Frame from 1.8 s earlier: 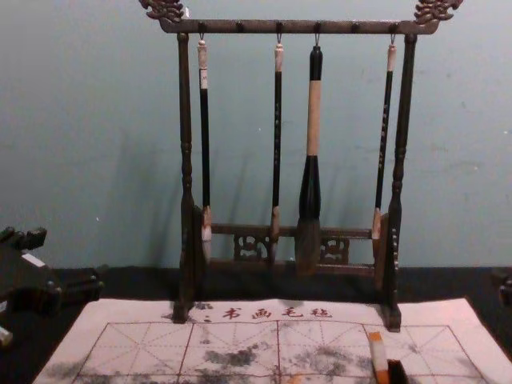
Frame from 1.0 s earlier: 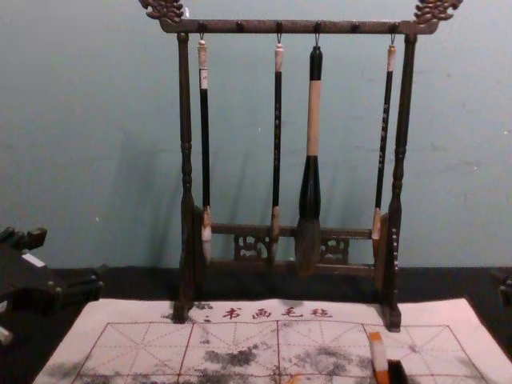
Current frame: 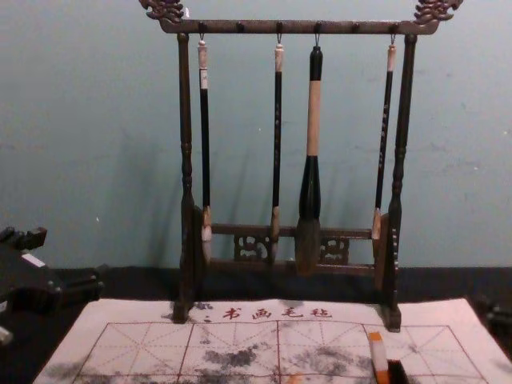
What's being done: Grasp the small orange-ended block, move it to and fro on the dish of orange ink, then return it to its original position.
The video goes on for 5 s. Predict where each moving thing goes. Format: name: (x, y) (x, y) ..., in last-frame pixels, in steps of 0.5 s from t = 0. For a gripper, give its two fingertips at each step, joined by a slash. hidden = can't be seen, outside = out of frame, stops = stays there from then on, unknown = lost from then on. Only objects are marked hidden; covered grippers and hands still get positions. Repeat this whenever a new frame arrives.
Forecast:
orange-ended ink block: (379, 360) (379, 360) (379, 360) (379, 360) (379, 360) (379, 360) (379, 360) (381, 361) (386, 355) (395, 326) (389, 286)
robot's right gripper: (483, 297)/outside (422, 353)/(481, 303) (361, 360)/(422, 311) (336, 357)/(397, 310) (335, 359)/(396, 311) (336, 356)/(394, 311) (349, 344)/(380, 320) (362, 337)/(373, 328) (364, 332)/(374, 325) (383, 291)/(394, 285) (390, 230)/(399, 226)

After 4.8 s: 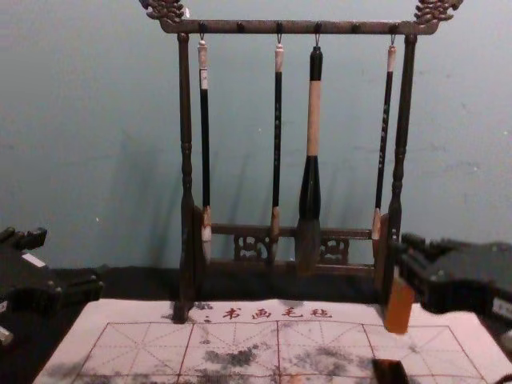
orange-ended ink block: (402, 292) (370, 278) (305, 310) (291, 350) (285, 358) (281, 365) (281, 368) (284, 371) (289, 372) (292, 374) (285, 378)
robot's right gripper: (395, 251)/(405, 247) (368, 230)/(375, 225) (302, 258)/(307, 252) (280, 301)/(285, 293) (275, 323)/(280, 315) (266, 326)/(272, 319) (265, 332)/(271, 325) (270, 335)/(275, 327) (274, 335)/(280, 328) (279, 335)/(284, 327) (276, 350)/(281, 342)

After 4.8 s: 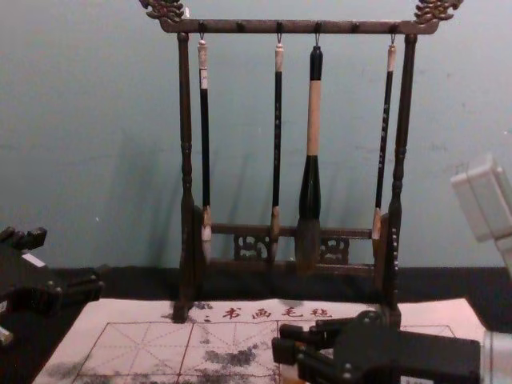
orange-ended ink block: (292, 378) (276, 379) (259, 381) (248, 379) (258, 370) (275, 370) (289, 372) (295, 376) (285, 381) (267, 382) (254, 380)
robot's right gripper: (278, 344)/(283, 336) (268, 354)/(274, 346) (248, 354)/(254, 345) (234, 346)/(241, 338) (243, 334)/(249, 326) (260, 332)/(266, 325) (278, 333)/(283, 326) (285, 343)/(290, 335) (271, 353)/(277, 345) (253, 350)/(259, 342) (240, 347)/(246, 339)

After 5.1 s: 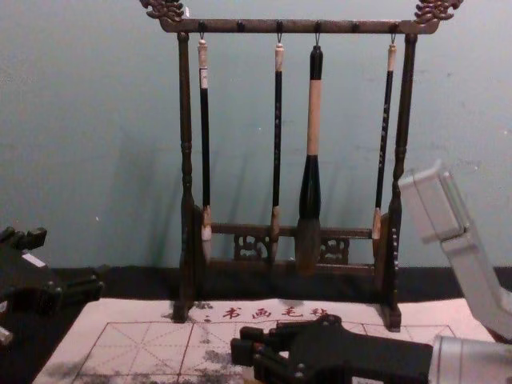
orange-ended ink block: (251, 379) (262, 373) (276, 370) (288, 369) (293, 375) (281, 381) (262, 380) (256, 375) (265, 370) (276, 366) (288, 351)
robot's right gripper: (238, 345)/(244, 337) (246, 336)/(252, 329) (262, 332)/(269, 326) (276, 331)/(282, 324) (282, 340)/(288, 333) (270, 353)/(276, 345) (246, 347)/(253, 339) (240, 338)/(247, 331) (251, 330)/(258, 324) (262, 328)/(268, 321) (270, 314)/(276, 307)

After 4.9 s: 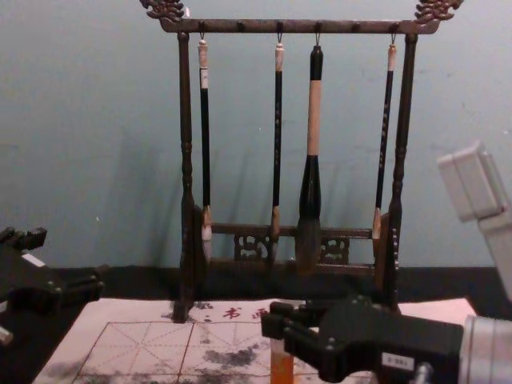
orange-ended ink block: (282, 360) (314, 316) (378, 300) (401, 317) (408, 329) (403, 338) (401, 343) (403, 344) (399, 350) (396, 354) (395, 358)
robot's right gripper: (267, 319)/(273, 313) (301, 269)/(307, 263) (367, 249)/(375, 245) (405, 264)/(413, 261) (403, 276)/(411, 273) (398, 287)/(406, 284) (394, 291)/(403, 288) (397, 291)/(406, 288) (396, 299)/(404, 295) (390, 304)/(399, 300) (389, 316)/(398, 312)

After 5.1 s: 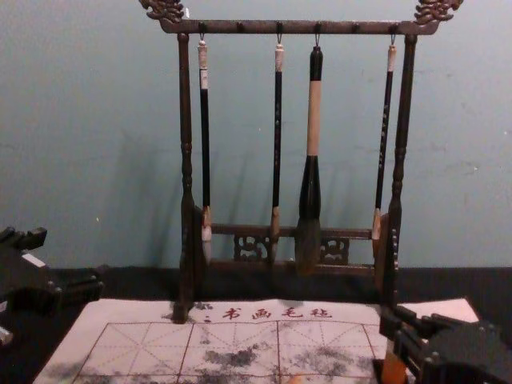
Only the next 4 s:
robot's right gripper: (388, 318)/(398, 314) (386, 324)/(395, 320) (386, 324)/(395, 320) (370, 328)/(404, 312) (359, 334)/(417, 308) (413, 239)/(477, 218) (437, 330)/(500, 302) (437, 327)/(500, 299) (437, 325)/(500, 297)

